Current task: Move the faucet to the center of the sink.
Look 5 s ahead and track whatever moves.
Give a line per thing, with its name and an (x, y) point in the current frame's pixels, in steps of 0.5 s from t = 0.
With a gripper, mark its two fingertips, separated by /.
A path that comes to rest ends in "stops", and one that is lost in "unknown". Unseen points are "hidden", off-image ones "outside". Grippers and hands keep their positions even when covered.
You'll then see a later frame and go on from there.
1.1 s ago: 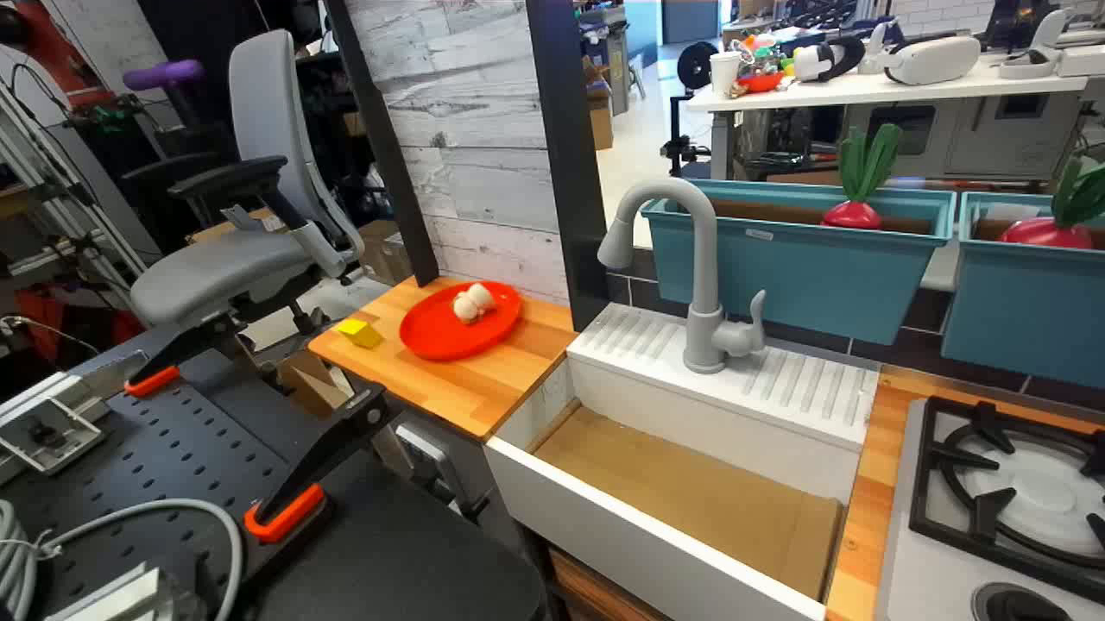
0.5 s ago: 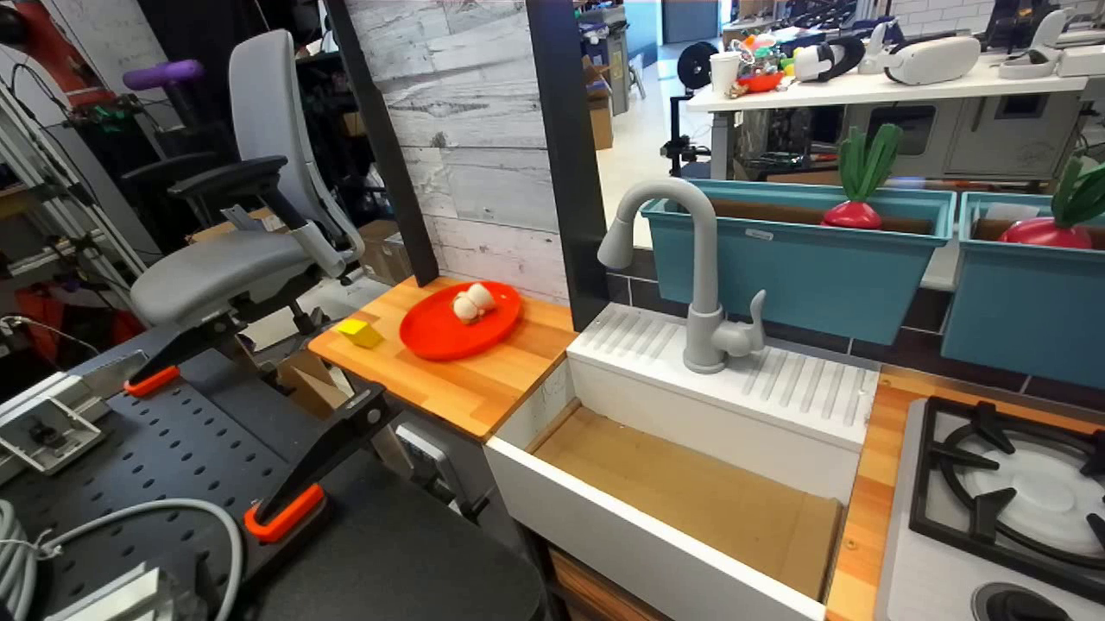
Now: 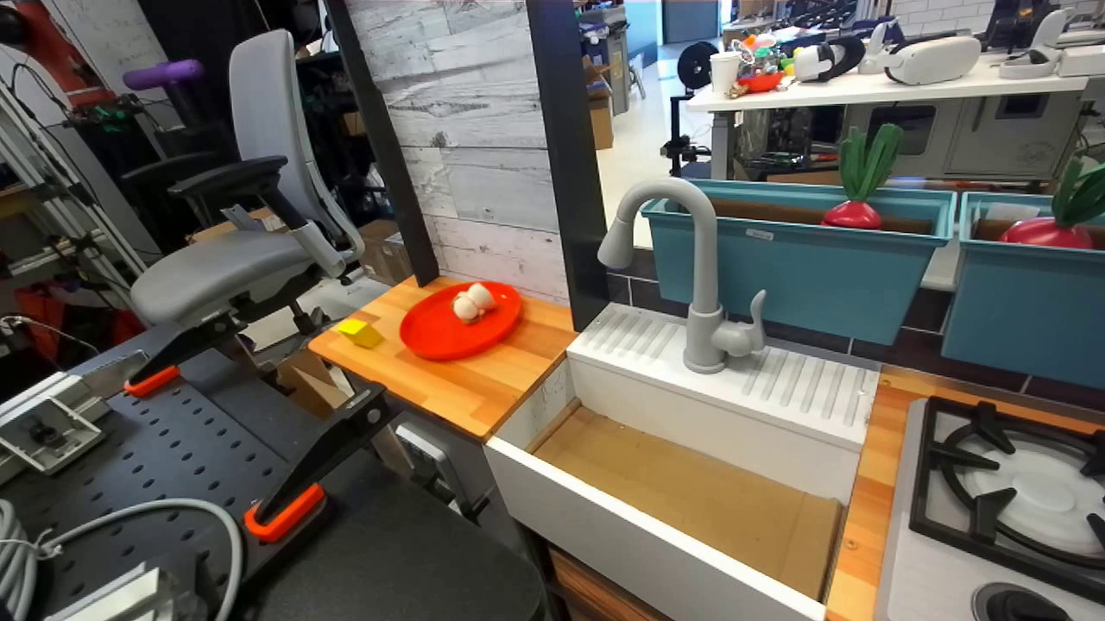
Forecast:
gripper: outside outside (428, 38)/(412, 18) (522, 98)/(516, 57) (588, 157)/(588, 104) (626, 211)/(629, 157) (629, 227)/(636, 174) (632, 225)/(636, 194) (638, 222)/(640, 209) (636, 229)/(636, 215) (639, 239)/(634, 226)

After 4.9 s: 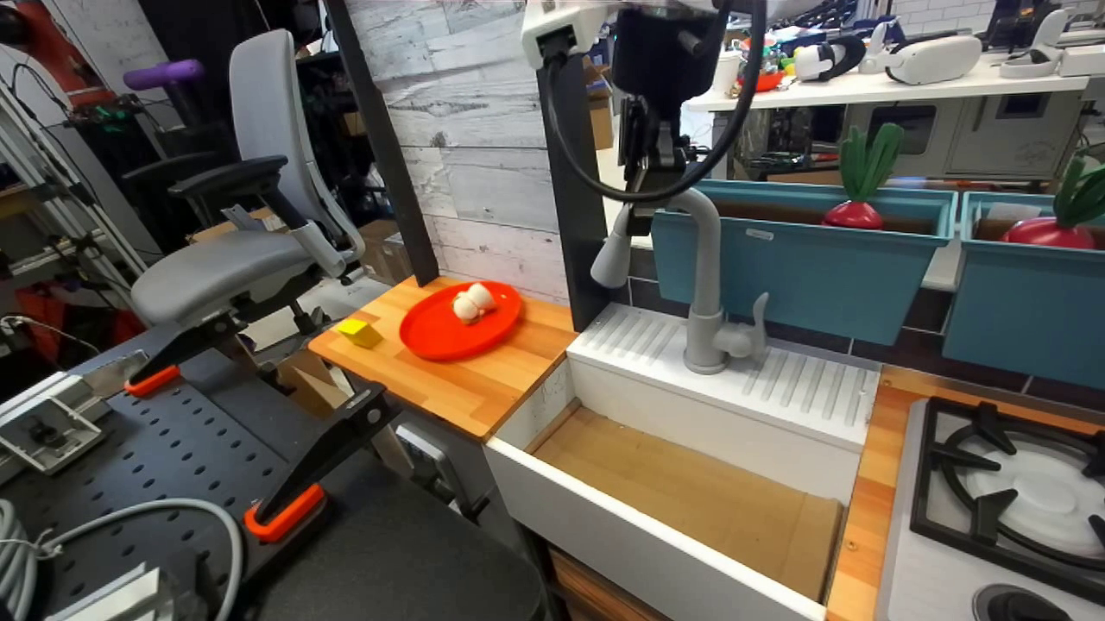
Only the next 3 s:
gripper: (637, 236)/(633, 223) (648, 244)/(639, 232) (656, 246)/(644, 236) (663, 249)/(648, 240) (668, 251)/(651, 242) (707, 254)/(649, 227) (814, 196)/(698, 177)

